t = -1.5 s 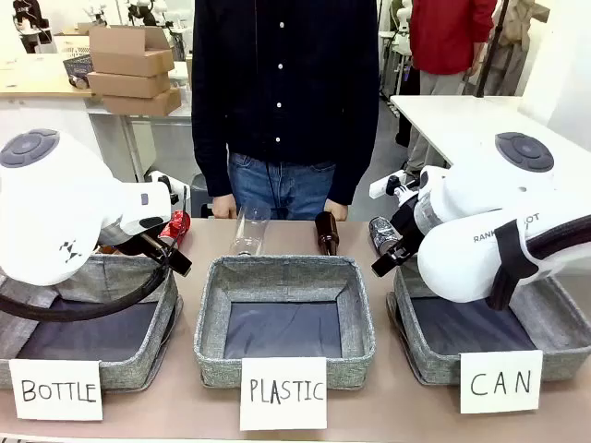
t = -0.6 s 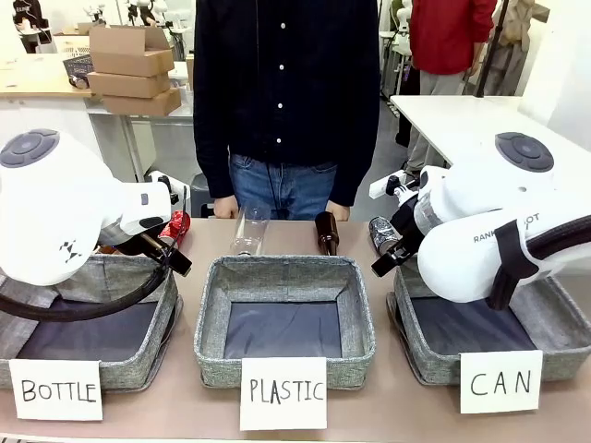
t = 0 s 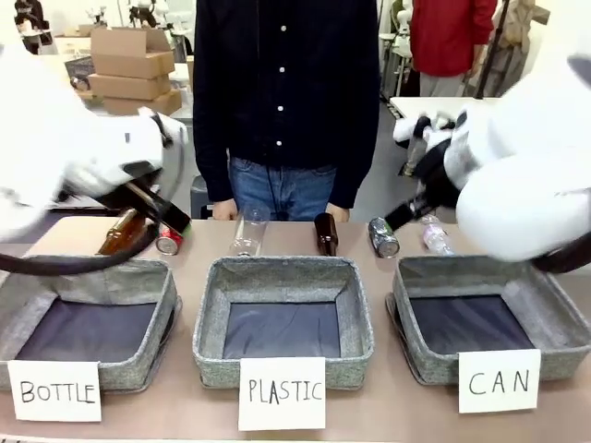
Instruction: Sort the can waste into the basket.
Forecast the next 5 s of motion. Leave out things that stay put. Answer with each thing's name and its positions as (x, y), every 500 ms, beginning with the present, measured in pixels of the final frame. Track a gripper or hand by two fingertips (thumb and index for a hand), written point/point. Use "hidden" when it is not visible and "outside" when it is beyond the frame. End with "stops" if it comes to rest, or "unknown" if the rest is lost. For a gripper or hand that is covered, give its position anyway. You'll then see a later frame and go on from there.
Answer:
dark brown glass bottle: (327, 234) (327, 234) (327, 234) (327, 234) (316, 219) (299, 198) hidden hidden hidden (163, 22) (131, 174)
hand on the left: (235, 220)/(228, 225) (234, 219)/(228, 225) (234, 218)/(227, 224) (234, 218)/(228, 224) (233, 218)/(227, 224) (231, 218)/(224, 224) (230, 218)/(224, 224) (263, 151)/(260, 164) outside (153, 9)/(139, 7) (138, 159)/(99, 172)
hand on the right: (327, 218)/(335, 224) (323, 212)/(332, 220) (320, 207)/(328, 216) (315, 209)/(333, 221) (302, 207)/(330, 223) (286, 195)/(312, 209) outside outside outside (329, 219)/(336, 222) (331, 218)/(337, 221)
robot's left gripper: (186, 234)/(150, 212) (180, 220)/(142, 196) (123, 143)/(110, 147) (70, 123)/(93, 153) (65, 119)/(90, 152) (69, 125)/(89, 157) (146, 133)/(133, 158) (27, 110)/(63, 139) outside outside outside
robot's right gripper: (422, 210)/(387, 227) (440, 195)/(401, 212) (468, 181)/(452, 158) (500, 168)/(508, 121) stops

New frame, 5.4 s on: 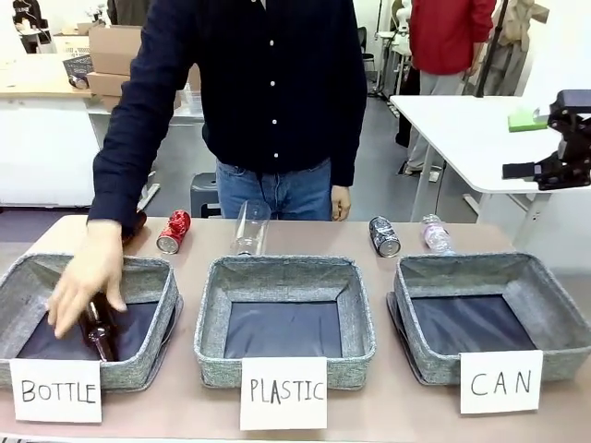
crushed red can: (174, 232) (174, 232) (174, 232) (174, 232) (174, 232) (174, 232) (174, 232) (174, 232) (175, 233) (175, 231) (165, 201)
large clear plastic bottle: (250, 231) (250, 231) (250, 231) (250, 231) (250, 231) (250, 231) (261, 227) (283, 4) hidden (291, 125) (280, 287)
hand on the left: (123, 309)/(58, 336) (169, 264)/(133, 280) (214, 219)/(207, 224) (214, 219)/(206, 224) (222, 218)/(215, 224) (230, 218)/(223, 224) stops
hand on the right: (333, 217)/(338, 221) (327, 218)/(333, 221) (320, 219)/(328, 222) (320, 219)/(328, 222) (322, 219)/(329, 223) (282, 192)/(290, 213) (246, 205)/(278, 228) (289, 5)/(307, 7) outside (271, 146)/(314, 162) (276, 287)/(307, 303)
robot's left gripper: outside outside outside/(33, 168) (164, 178)/(140, 190) (172, 185)/(144, 196) (188, 187)/(157, 201) (195, 208)/(163, 218) (197, 234)/(164, 238) (187, 239)/(179, 239) (189, 236)/(175, 237) (184, 203)/(169, 206)

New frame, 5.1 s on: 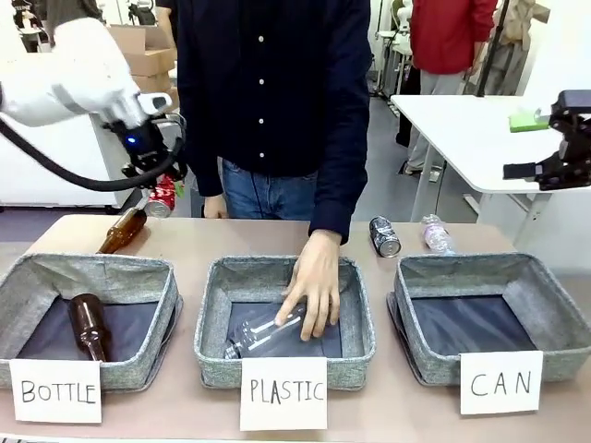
crushed red can: (163, 194) (151, 260) (150, 239) (304, 221) (426, 252) (476, 259) (480, 273) (481, 287) (468, 299) (454, 310) (452, 312)
hand on the left: (226, 218)/(220, 224) (223, 219)/(217, 225) (217, 219)/(211, 225) (213, 220)/(207, 226) (216, 220)/(209, 225) (218, 221)/(208, 226) (179, 225)/(156, 227) (148, 229)/(115, 229) outside outside outside
hand on the right: (278, 322)/(305, 339) (313, 182)/(312, 193) (325, 219)/(331, 223) (318, 219)/(325, 224) (320, 219)/(327, 224) (321, 220)/(329, 224) outside outside outside outside (333, 219)/(341, 223)
robot's left gripper: (181, 196)/(166, 200) (172, 262)/(163, 259) (173, 243)/(162, 242) (331, 228)/(326, 216) (446, 272)/(442, 256) (495, 267)/(483, 255) (487, 271)/(474, 262) (512, 275)/(490, 260) (520, 269)/(484, 252) (466, 273)/(428, 265) (304, 198)/(278, 221)
robot's right gripper: (502, 172)/(508, 125) (502, 172)/(508, 124) (504, 171)/(510, 124) outside outside outside outside outside outside outside (589, 131)/(577, 90)

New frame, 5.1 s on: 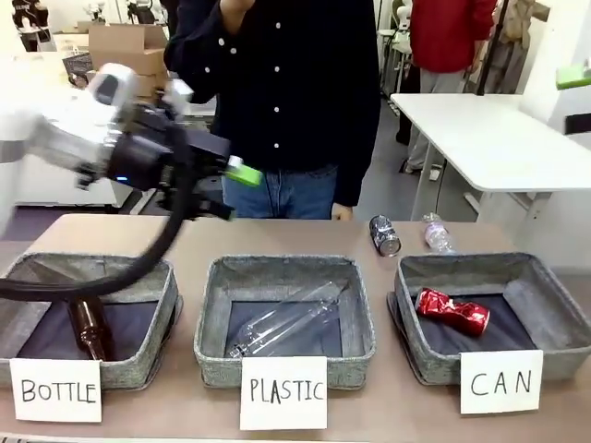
dark brown glass bottle: (89, 327) (89, 327) (89, 327) (89, 327) (83, 329) (74, 332) (81, 330) stops
amber glass bottle: hidden hidden hidden (222, 151) (141, 282) (119, 323) stops
black and silver can: (384, 236) (384, 236) (384, 236) (384, 236) (384, 236) (384, 236) (384, 236) (384, 236) (384, 236) (384, 236) (395, 224)
hand on the left: outside outside outside (211, 148)/(197, 189) (162, 256)/(124, 274) (149, 269)/(121, 282) (222, 218)/(212, 224) (211, 219)/(203, 224) (212, 220)/(205, 225) (211, 220)/(204, 225) (225, 220)/(217, 226)
robot's left gripper: (266, 185)/(244, 214) (121, 144)/(128, 190) (131, 149)/(136, 194) stops
robot's right gripper: (566, 128)/(558, 83) (513, 154)/(514, 97) (519, 145)/(523, 84) (519, 145)/(523, 85) (461, 178)/(431, 151) (444, 186)/(408, 190) (429, 196)/(395, 199) (400, 226)/(369, 227) (385, 240)/(376, 240) (383, 241)/(377, 241) (388, 239)/(374, 240)

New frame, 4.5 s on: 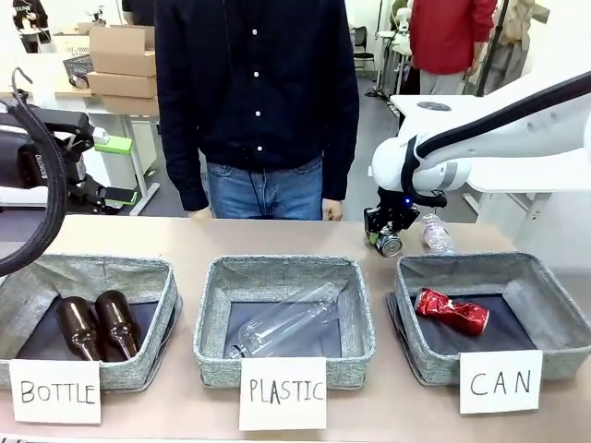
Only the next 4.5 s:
black and silver can: (384, 236) (395, 224) (441, 222) (521, 239) (516, 269) (470, 335) (468, 337) stops
small plastic bottle with blue cap: (439, 237) (439, 237) (439, 237) (428, 235) (366, 180) (288, 26) (269, 140) (250, 255) (245, 311) (248, 316)
hand on the left: (211, 220)/(204, 225) (225, 220)/(217, 226) (234, 221)/(226, 226) (235, 221)/(227, 226) (235, 220)/(227, 226) (234, 219)/(227, 225) (231, 219)/(224, 225) (228, 218)/(221, 224) (226, 219)/(219, 225) (220, 220)/(212, 225)
hand on the right: (325, 219)/(331, 223) (342, 219)/(349, 223) (373, 224)/(390, 226) (406, 232)/(441, 229) (354, 182)/(377, 180) (288, 28)/(303, 26) (266, 141)/(288, 144) (244, 254)/(273, 263) (264, 257)/(284, 266) (317, 215)/(323, 221)
robot's right gripper: (383, 241)/(377, 241) (388, 239)/(374, 240) (433, 203)/(418, 205) (523, 246)/(510, 250) (527, 253)/(508, 258) (531, 243)/(506, 248) (534, 241)/(506, 247) (501, 191)/(488, 167) (497, 178)/(490, 143) (498, 180)/(490, 148)

